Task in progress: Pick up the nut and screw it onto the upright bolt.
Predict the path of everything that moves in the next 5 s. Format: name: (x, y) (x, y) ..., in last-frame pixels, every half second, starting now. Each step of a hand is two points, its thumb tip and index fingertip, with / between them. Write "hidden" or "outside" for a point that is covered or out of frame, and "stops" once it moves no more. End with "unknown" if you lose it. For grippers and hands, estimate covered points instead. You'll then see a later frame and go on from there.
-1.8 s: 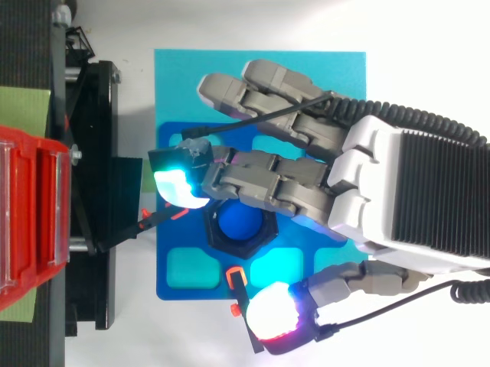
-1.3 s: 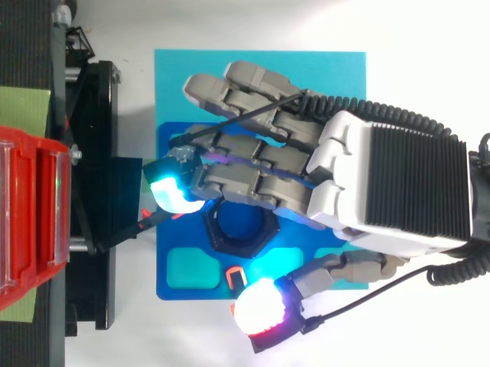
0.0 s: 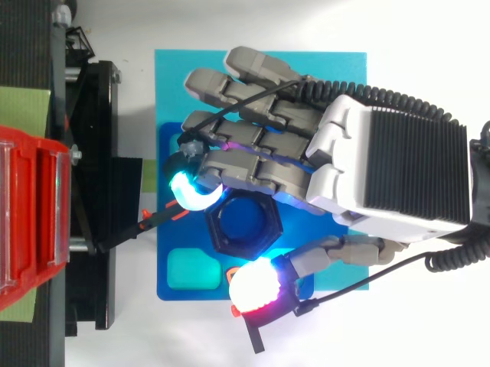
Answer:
five-fingered robot hand: (250, 281)/(194, 197) (255, 273)/(201, 187) (263, 269)/(209, 180) (264, 262)/(221, 176) (266, 251)/(238, 173) (288, 235)/(271, 161) (310, 213)/(258, 99) (295, 227)/(215, 107) (275, 255)/(178, 140) (273, 306)/(179, 196) (259, 309)/(175, 211)

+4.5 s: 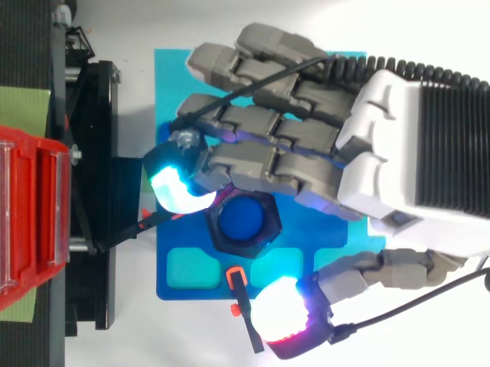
five-fingered robot hand: (273, 306)/(179, 196) (259, 309)/(175, 211) (264, 299)/(192, 198) (269, 288)/(209, 185) (277, 274)/(230, 173) (296, 249)/(262, 157) (310, 239)/(259, 119) (289, 262)/(205, 114) (266, 269)/(185, 129) (272, 221)/(214, 89) (268, 253)/(212, 117)

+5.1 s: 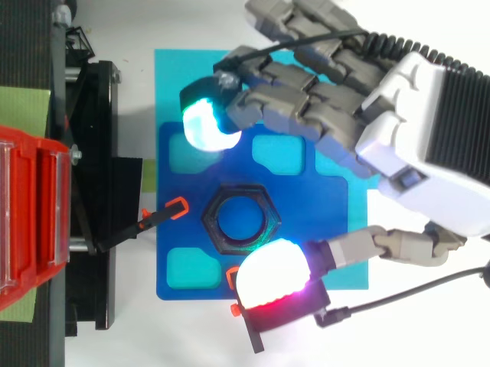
five-fingered robot hand: (266, 270)/(207, 131) (251, 307)/(199, 187) (260, 291)/(215, 181) (268, 274)/(231, 175) (282, 254)/(264, 179) (289, 245)/(259, 147) (260, 276)/(186, 155) (256, 290)/(178, 170) (261, 297)/(188, 185) (265, 304)/(198, 199) (268, 300)/(201, 193)

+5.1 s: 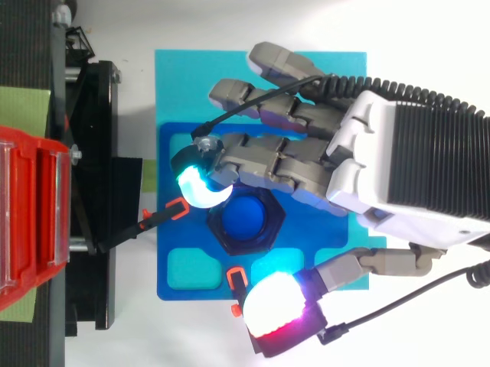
five-fingered robot hand: (268, 300)/(202, 193) (272, 283)/(214, 183) (274, 261)/(235, 171) (276, 255)/(249, 169) (282, 216)/(256, 132) (279, 219)/(233, 119) (261, 284)/(164, 140) (259, 324)/(149, 204) (251, 326)/(153, 221) (252, 321)/(166, 224) (255, 310)/(181, 215)

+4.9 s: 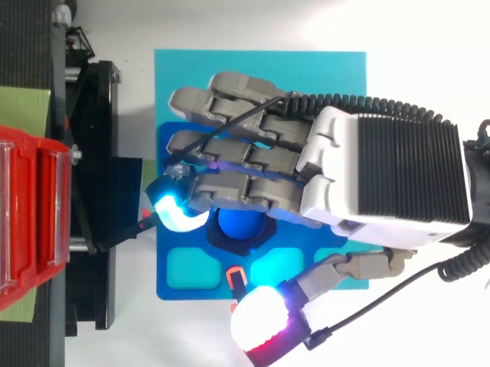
five-fingered robot hand: (254, 313)/(178, 217) (256, 302)/(188, 210) (257, 290)/(196, 202) (260, 277)/(205, 189) (262, 266)/(215, 179) (267, 243)/(238, 170) (274, 228)/(257, 163) (267, 234)/(222, 150) (255, 245)/(169, 134) (249, 287)/(148, 170) (254, 324)/(161, 221)

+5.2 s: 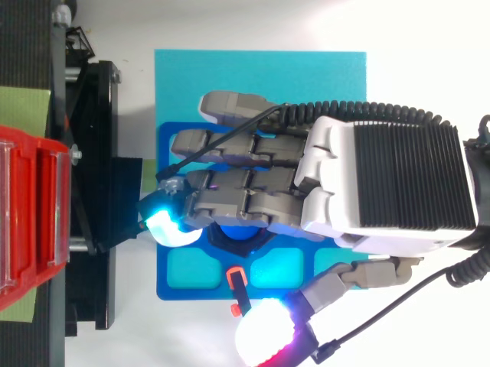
five-fingered robot hand: (259, 328)/(171, 232) (261, 315)/(178, 221) (263, 301)/(184, 210) (265, 287)/(191, 192) (266, 271)/(207, 183) (287, 261)/(245, 183) (308, 250)/(283, 183) (317, 262)/(257, 166) (278, 297)/(184, 189) (246, 317)/(150, 230) (253, 302)/(171, 221)

